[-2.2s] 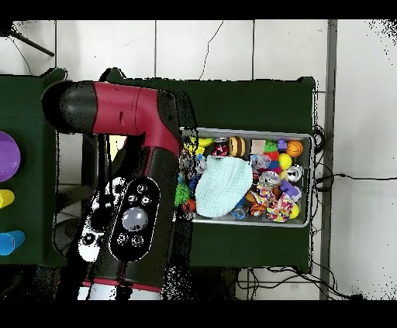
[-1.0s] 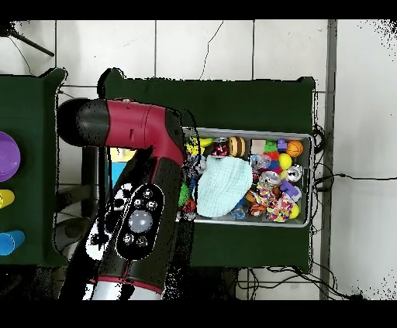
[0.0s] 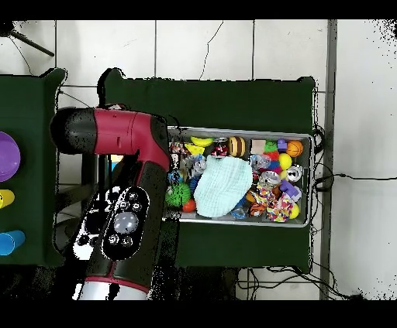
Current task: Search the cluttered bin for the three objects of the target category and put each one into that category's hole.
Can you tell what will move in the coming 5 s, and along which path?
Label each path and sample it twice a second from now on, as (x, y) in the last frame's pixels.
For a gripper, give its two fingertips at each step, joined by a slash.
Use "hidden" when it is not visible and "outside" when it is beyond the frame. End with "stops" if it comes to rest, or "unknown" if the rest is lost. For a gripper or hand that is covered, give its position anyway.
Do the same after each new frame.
gripper: (135, 121)/(135, 121) (131, 114)/(131, 114) (132, 115)/(132, 115) (128, 117)/(128, 117) (114, 134)/(114, 134) (115, 135)/(115, 135) (126, 140)/(126, 140) (138, 144)/(138, 144) (138, 141)/(138, 141) (134, 131)/(134, 131) (135, 131)/(135, 131)

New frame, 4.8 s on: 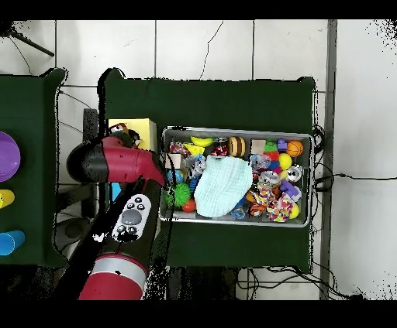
gripper: (134, 130)/(134, 130) (134, 131)/(134, 131) (132, 133)/(132, 133) (130, 136)/(130, 136) (127, 142)/(127, 142) (124, 134)/(124, 134) (125, 127)/(125, 127) (128, 125)/(128, 125) (129, 126)/(129, 126) (132, 125)/(132, 125) (135, 125)/(135, 125)

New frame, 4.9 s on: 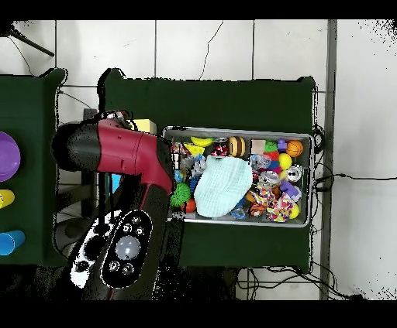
gripper: (135, 125)/(135, 125) (137, 125)/(137, 125) (137, 125)/(137, 125) (138, 126)/(138, 126) (141, 130)/(141, 130) (146, 128)/(146, 128) (144, 131)/(144, 131) (133, 135)/(133, 135) (130, 133)/(130, 133) (138, 131)/(138, 131) (132, 134)/(132, 134)

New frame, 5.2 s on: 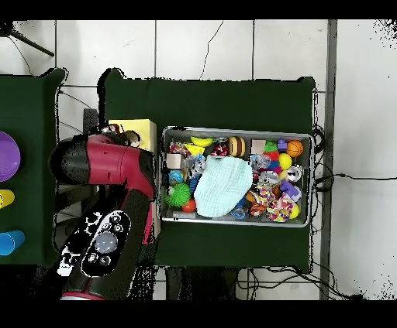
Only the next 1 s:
gripper: (130, 135)/(130, 135) (133, 136)/(133, 136) (139, 140)/(139, 140)

